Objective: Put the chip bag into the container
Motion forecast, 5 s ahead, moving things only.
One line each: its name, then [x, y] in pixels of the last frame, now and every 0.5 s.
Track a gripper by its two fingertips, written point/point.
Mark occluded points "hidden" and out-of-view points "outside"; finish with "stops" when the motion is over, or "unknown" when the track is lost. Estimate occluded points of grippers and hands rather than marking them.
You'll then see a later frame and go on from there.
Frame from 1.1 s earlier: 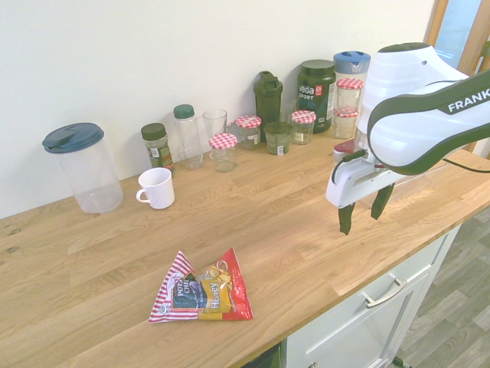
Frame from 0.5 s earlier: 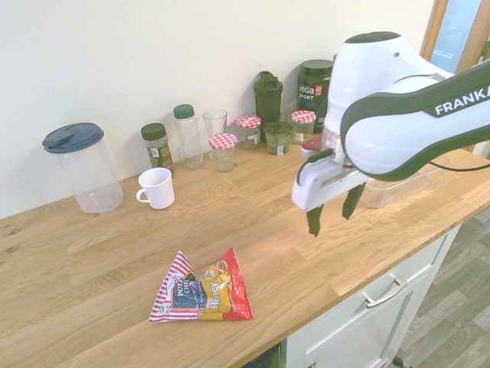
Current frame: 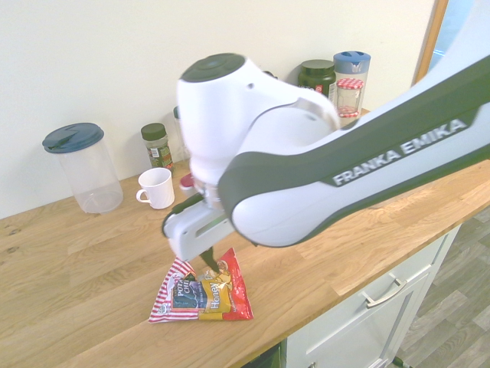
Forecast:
red striped potato chip bag: [203, 293] [188, 295] [164, 297] [166, 297] [175, 290] [199, 257] [223, 224] [251, 190] [345, 136] [392, 120] [400, 128]
robot gripper: [218, 272]/[253, 247] [173, 286]/[211, 260] [143, 293]/[183, 265] [148, 290]/[179, 268] [159, 280]/[170, 271] [184, 244]/[192, 237] [208, 209]/[214, 204] [238, 172]/[241, 170] [333, 118]/[337, 117] [379, 102]/[383, 103] [387, 112]/[391, 113]

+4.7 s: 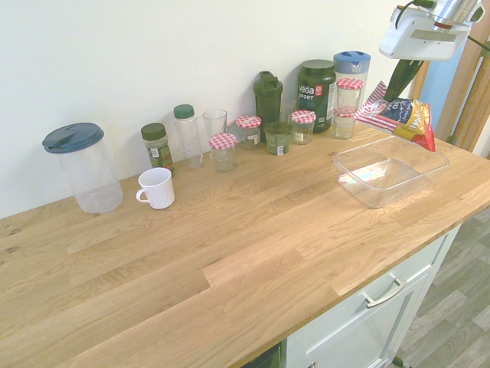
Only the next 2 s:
red striped potato chip bag: [400, 118] [401, 137] [402, 146] [404, 154] [405, 162]
robot gripper: [387, 101]/[390, 102] [388, 122]/[392, 123] [389, 133]/[393, 134] [390, 144]/[394, 144] [390, 153]/[394, 153]

